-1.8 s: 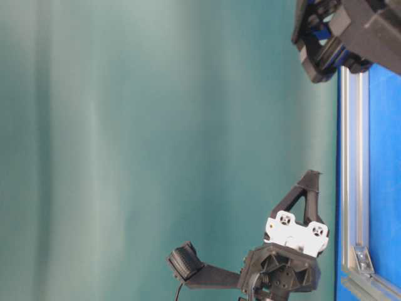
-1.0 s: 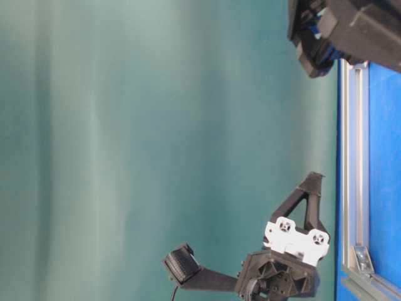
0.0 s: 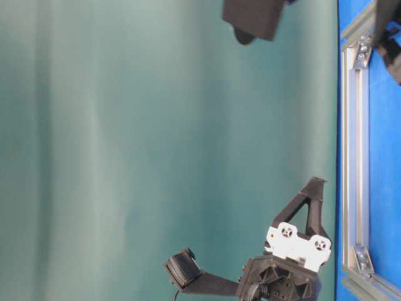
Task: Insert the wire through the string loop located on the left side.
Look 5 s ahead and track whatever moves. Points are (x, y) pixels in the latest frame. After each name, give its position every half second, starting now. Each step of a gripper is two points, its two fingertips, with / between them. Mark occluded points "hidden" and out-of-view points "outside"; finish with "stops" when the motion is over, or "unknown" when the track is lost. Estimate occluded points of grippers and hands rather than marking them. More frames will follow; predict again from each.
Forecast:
robot's left gripper: (322, 185)/(323, 184) (324, 187)/(325, 185) (324, 187)/(325, 185) (320, 188)/(321, 186) (322, 192)/(323, 190) stops
robot's right gripper: outside outside outside outside outside outside outside outside outside (400, 158)/(400, 158) outside

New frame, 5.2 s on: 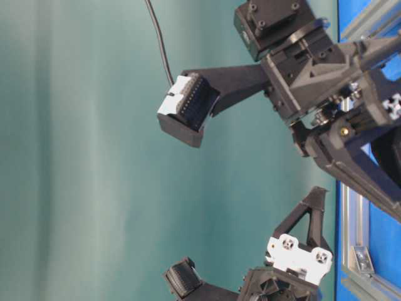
robot's left gripper: (325, 194)/(326, 193) (324, 194)/(325, 193) (325, 195)/(326, 194) (327, 197)/(328, 195) (327, 197)/(328, 195) (327, 198)/(328, 197) (328, 199)/(329, 197) (341, 249)/(342, 248) outside outside outside

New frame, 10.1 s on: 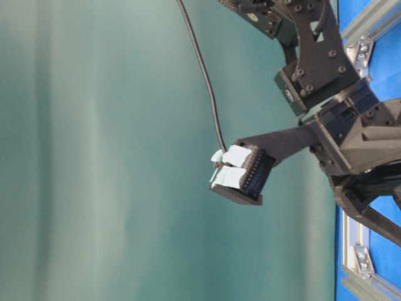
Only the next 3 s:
robot's right gripper: outside outside outside outside/(399, 268) (307, 276)/(292, 256) (262, 269)/(257, 250) (267, 268)/(261, 250)

